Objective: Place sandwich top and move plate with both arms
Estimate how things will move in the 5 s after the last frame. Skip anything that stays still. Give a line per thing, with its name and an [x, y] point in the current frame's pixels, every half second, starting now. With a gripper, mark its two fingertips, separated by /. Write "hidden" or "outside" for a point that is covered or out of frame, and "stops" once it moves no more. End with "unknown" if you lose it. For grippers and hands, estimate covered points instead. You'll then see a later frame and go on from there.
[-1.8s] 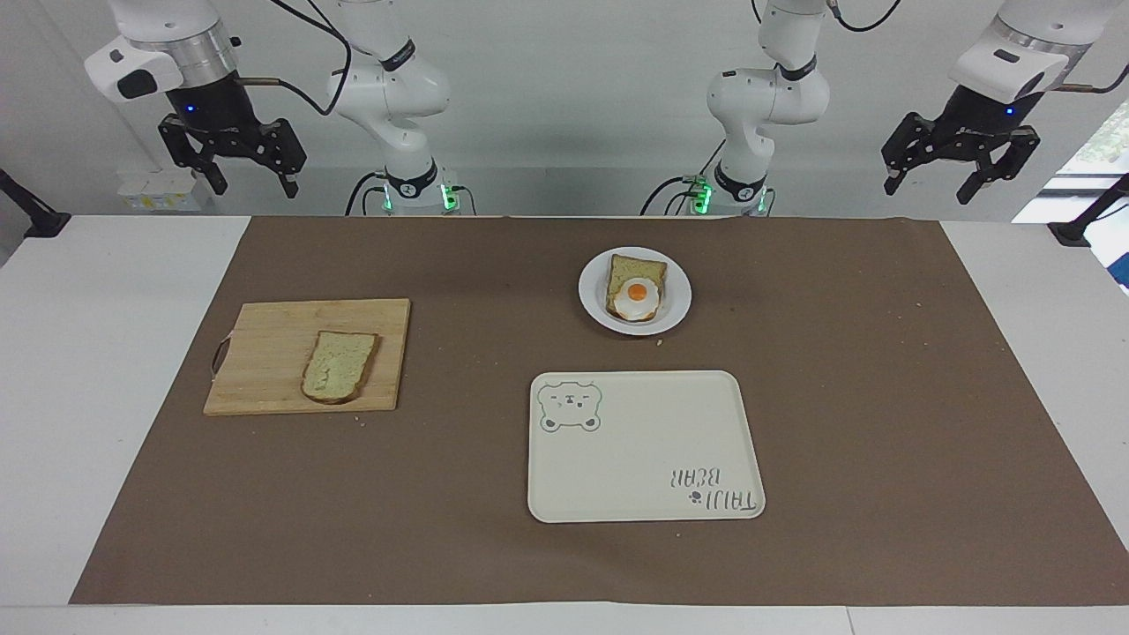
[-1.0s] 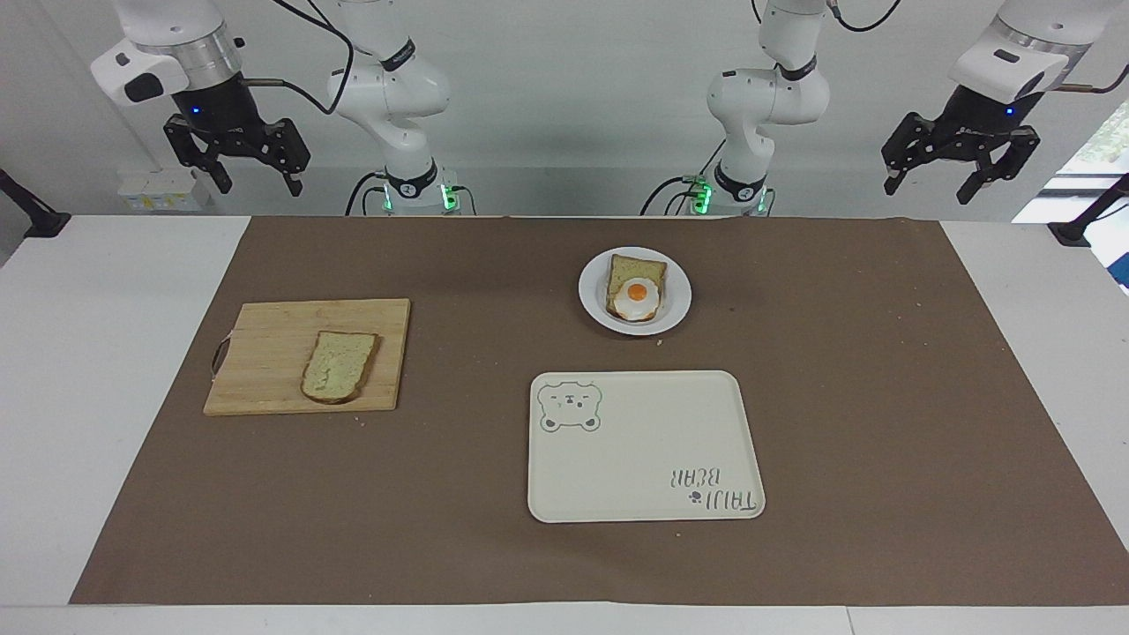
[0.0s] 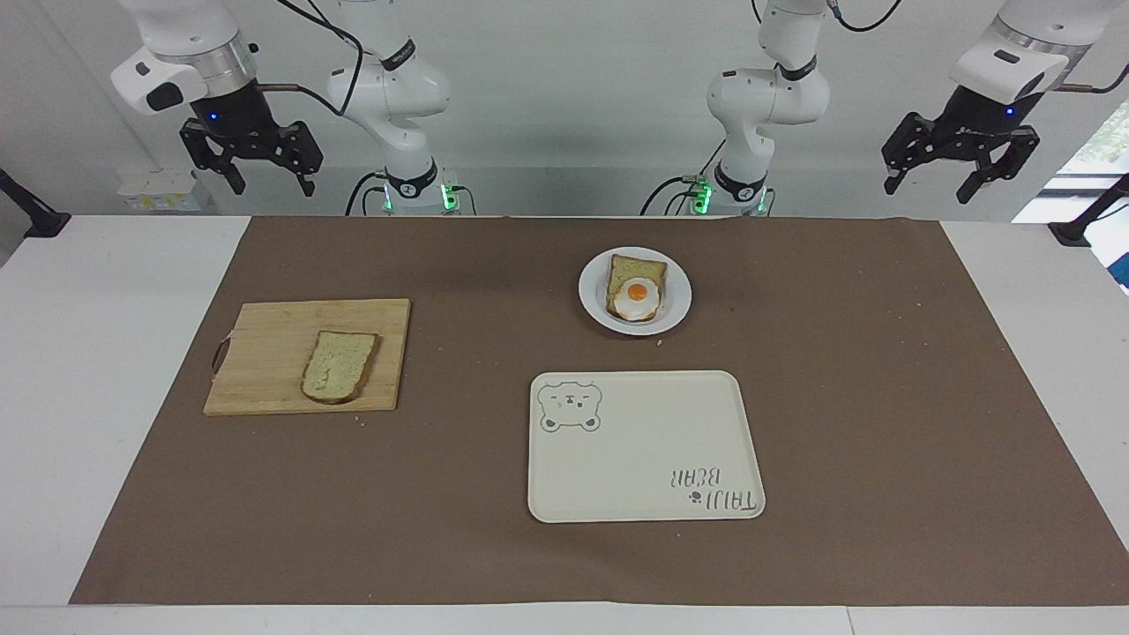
left gripper: [238, 194]/[309, 196] [240, 211]/[311, 213] [242, 229]/[313, 233] [246, 260]/[314, 264] [249, 306]/[312, 309] [253, 349]/[311, 353] [260, 372]/[313, 375] [272, 378]/[318, 380] [295, 381]/[323, 383] [305, 380]/[320, 381] [316, 360]/[328, 358]

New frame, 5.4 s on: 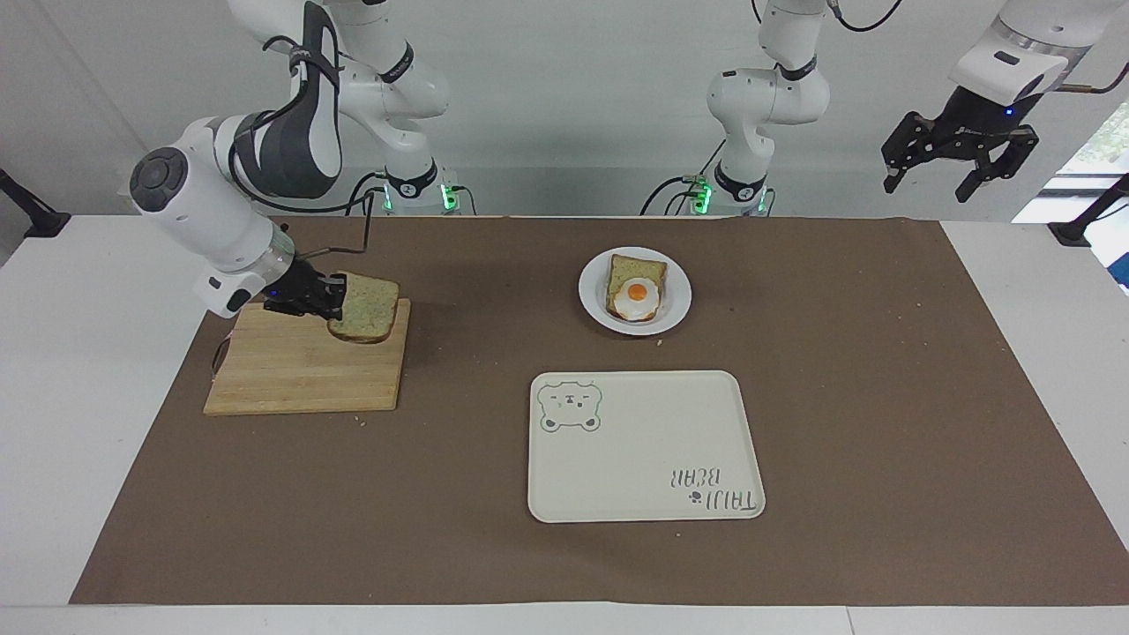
plain bread slice: [363, 307] [417, 277] [486, 258] [559, 251] [614, 259] [637, 271] [640, 283] [631, 288] stops
left gripper: [332, 317]/[342, 316] [389, 291]/[400, 289] [463, 269]/[474, 262] [539, 258]/[551, 246] [596, 263]/[610, 248] [620, 278]/[636, 261] [623, 292]/[639, 273] [597, 304]/[633, 288] [536, 318]/[590, 304] [449, 304]/[514, 297] [370, 264]/[437, 262]
right gripper: [889, 192]/[961, 201] [889, 192]/[961, 201] [889, 192]/[961, 201] [889, 192]/[961, 201] [889, 192]/[961, 201] [889, 192]/[961, 201] [889, 192]/[961, 201] [889, 192]/[961, 201] [889, 192]/[961, 201] [886, 189]/[956, 199] [814, 223]/[873, 240]

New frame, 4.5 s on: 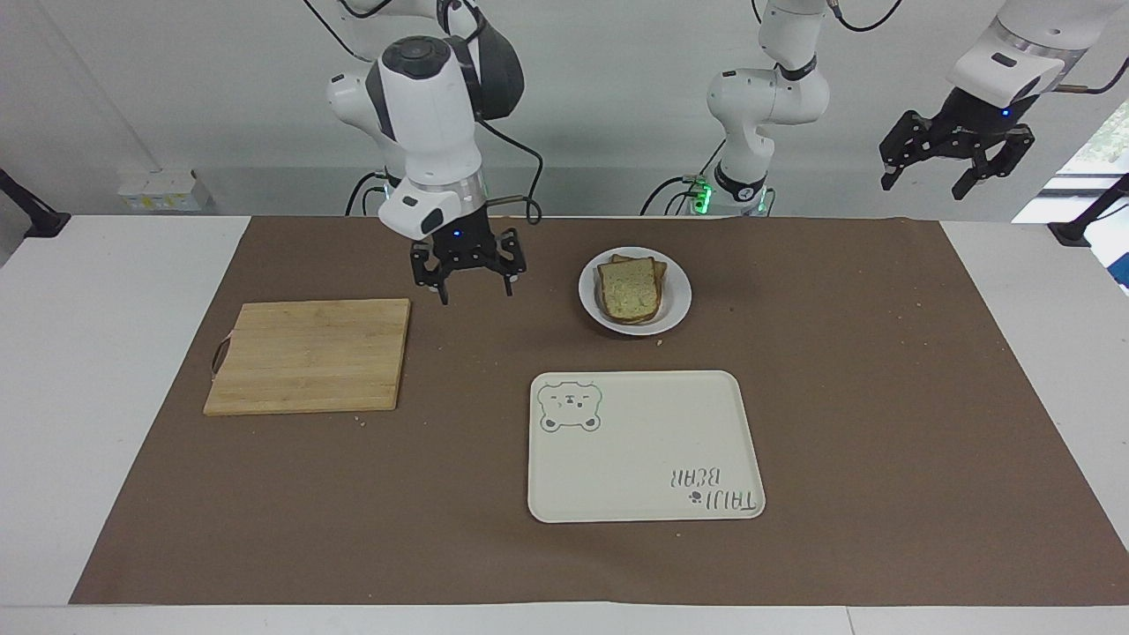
plain bread slice: [628, 289] [628, 289] [628, 289] [628, 289] [628, 289] [628, 289] [626, 288] [626, 307] [635, 353] [640, 402] [636, 425]
white round plate: [635, 291] [635, 291] [635, 291] [635, 291] [635, 291] [635, 291] [633, 290] [638, 306] [652, 349] [657, 399] [652, 421]
toast slice with egg topping: [635, 288] [635, 288] [635, 288] [635, 288] [635, 288] [635, 288] [633, 288] [638, 305] [650, 346] [652, 394] [645, 417]
fried egg: hidden hidden hidden hidden hidden hidden hidden hidden [654, 356] [660, 404] [654, 425]
left gripper: [444, 303]/[510, 296] [367, 262]/[434, 260] [292, 221]/[360, 225] [275, 208]/[342, 213] [269, 207]/[336, 213] stops
right gripper: [886, 189]/[956, 199] [810, 225]/[868, 242] [736, 261]/[781, 284] [691, 278]/[729, 304] [681, 282]/[717, 307] [678, 289]/[691, 305] [675, 294]/[672, 301] [683, 308]/[682, 313] [703, 344]/[702, 349] [712, 389]/[712, 395] [706, 412]/[706, 419]

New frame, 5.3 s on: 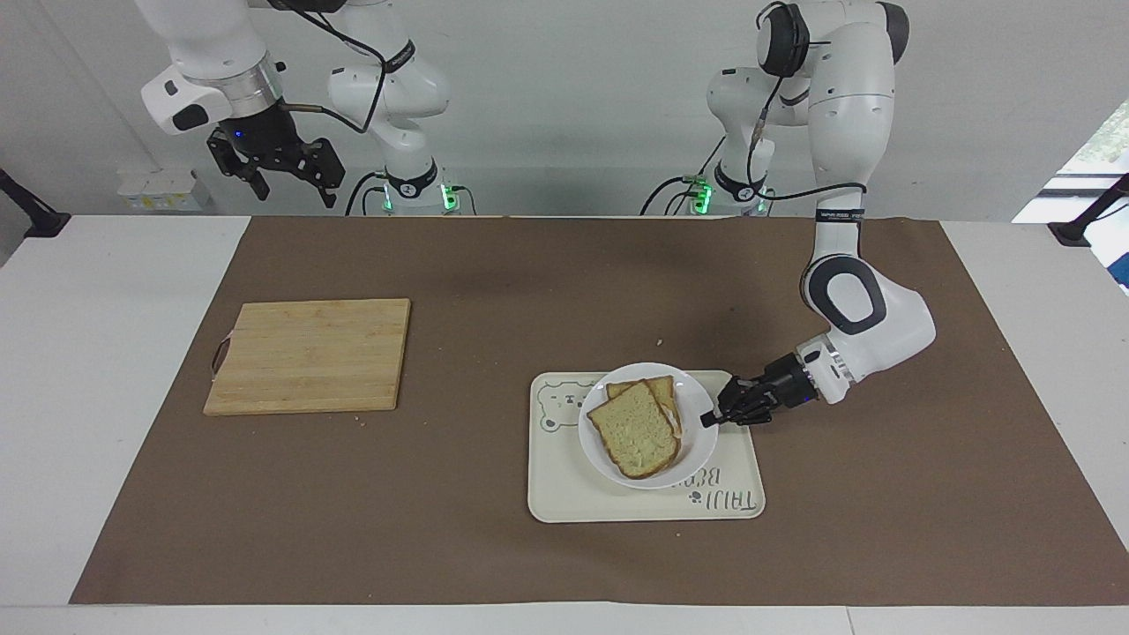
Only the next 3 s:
right gripper: [702, 416]/[702, 423] [696, 421]/[698, 429] [722, 412]/[752, 426] [808, 351]/[867, 370] [888, 262]/[959, 278] [896, 205]/[969, 220] [895, 184]/[969, 198]

